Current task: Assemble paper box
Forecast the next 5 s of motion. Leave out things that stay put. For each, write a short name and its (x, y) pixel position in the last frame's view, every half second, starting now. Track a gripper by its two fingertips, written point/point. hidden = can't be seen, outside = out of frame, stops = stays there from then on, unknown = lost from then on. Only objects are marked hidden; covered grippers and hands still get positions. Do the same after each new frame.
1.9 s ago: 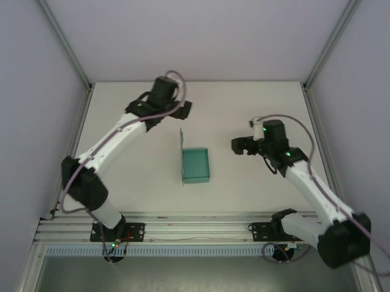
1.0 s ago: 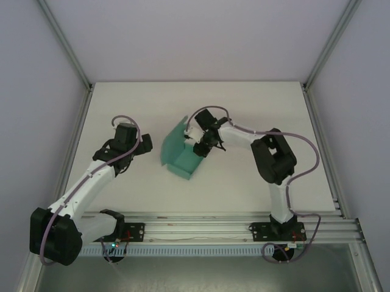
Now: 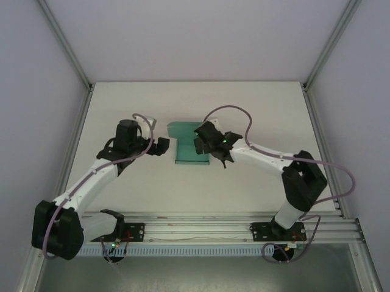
teal paper box: (191, 144) (192, 144) (193, 144) (194, 135) (194, 129) (195, 129) (197, 130) (197, 135) stops
robot's left gripper: (148, 131)/(167, 139) (168, 119)/(178, 133) (173, 127)/(176, 133) (175, 124)/(176, 125) (179, 119)/(180, 119) (181, 119)/(182, 119) (183, 124)/(183, 124) (183, 128)/(193, 128) (166, 120)/(188, 117) (172, 127)/(188, 122) (175, 134)/(187, 130)
robot's right gripper: (198, 146)/(218, 136) (205, 127)/(213, 114) (208, 134)/(211, 129) (209, 127)/(209, 127) (204, 120)/(204, 120) (203, 120)/(203, 120) (205, 126)/(205, 126) (208, 130)/(209, 130) (207, 132)/(208, 132) (206, 134)/(207, 134) (202, 151)/(213, 147)

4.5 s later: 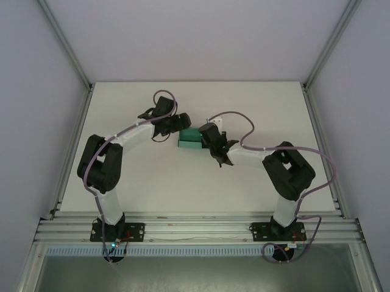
teal paper box: (194, 138) (194, 136) (195, 135) (197, 136) (198, 136) (199, 137) (197, 136) (197, 135) (200, 135) (204, 139) (204, 140)
robot's left gripper: (173, 127)/(188, 122) (175, 135)/(187, 130) (177, 130)/(190, 128) (178, 130)/(190, 129) (177, 129)/(189, 128) (184, 129)/(190, 128) (182, 130)/(183, 129) (181, 129)/(183, 129) (175, 115)/(188, 121) (190, 134)/(196, 156) (188, 135)/(194, 155)
robot's right gripper: (206, 134)/(207, 134) (202, 151)/(214, 147) (208, 152)/(226, 147) (201, 129)/(215, 130) (204, 132)/(212, 133) (205, 133)/(216, 133) (207, 132)/(217, 135) (200, 129)/(205, 133) (204, 127)/(208, 131) (208, 134)/(211, 142) (205, 133)/(209, 141)

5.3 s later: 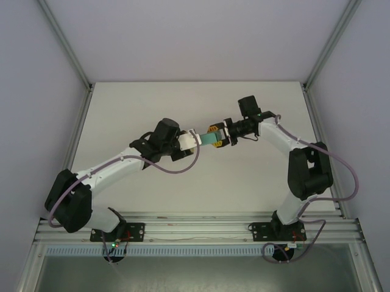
teal paper box: (204, 139) (203, 144) (203, 149) (203, 153) (204, 153) (204, 153) (203, 154) (204, 155) (202, 155) stops
robot's left gripper: (189, 137)/(192, 147) (188, 136)/(191, 146) (193, 149)/(194, 158) (193, 151)/(195, 159) (194, 151)/(195, 159) (195, 151)/(196, 158) (194, 150)/(196, 158) (194, 140)/(200, 158) (177, 139)/(186, 152) (181, 147)/(182, 148) (184, 146)/(184, 146)
robot's right gripper: (206, 133)/(209, 142) (218, 118)/(226, 137) (232, 119)/(245, 115) (216, 146)/(223, 137) (215, 143)/(217, 140) (217, 141)/(217, 141) (216, 142)/(216, 142) stops

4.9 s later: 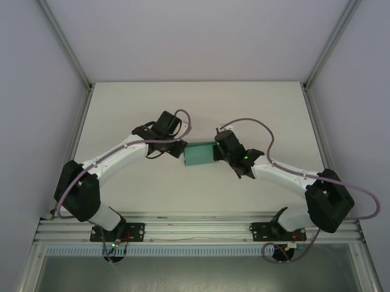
robot's left gripper: (183, 146)/(183, 147) (185, 147)/(185, 147) (186, 147)/(187, 147) (186, 149)/(186, 150) (184, 150)/(184, 150) (182, 151)/(186, 152) (164, 147)/(186, 151) (170, 150)/(183, 148) (180, 151)/(183, 151) (182, 148)/(182, 148) (172, 135)/(190, 138)
robot's right gripper: (215, 145)/(215, 144) (215, 145)/(215, 144) (216, 146)/(216, 146) (212, 151)/(221, 148) (214, 136)/(231, 135) (214, 146)/(227, 146) (212, 146)/(224, 144) (211, 146)/(224, 141) (211, 146)/(223, 140) (210, 146)/(222, 139) (208, 143)/(225, 133)

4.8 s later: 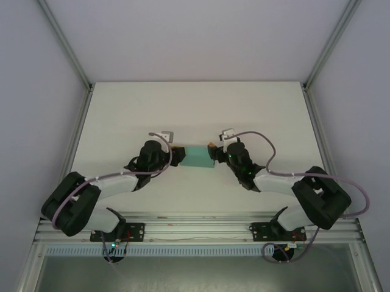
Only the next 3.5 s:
teal paper box: (197, 156) (197, 156) (197, 156) (198, 148) (200, 141) stops
robot's left gripper: (179, 146)/(186, 147) (154, 126)/(175, 124) (135, 142)/(156, 138) (131, 143)/(152, 138) (128, 144)/(150, 139) (127, 143)/(149, 138) (99, 146)/(121, 137) (108, 140)/(129, 136)
robot's right gripper: (208, 146)/(223, 137) (201, 147)/(213, 127) (199, 160)/(195, 140) (197, 154)/(195, 144) (198, 141)/(194, 125) (196, 155)/(194, 133) (257, 130)/(281, 127) (263, 137)/(284, 139)

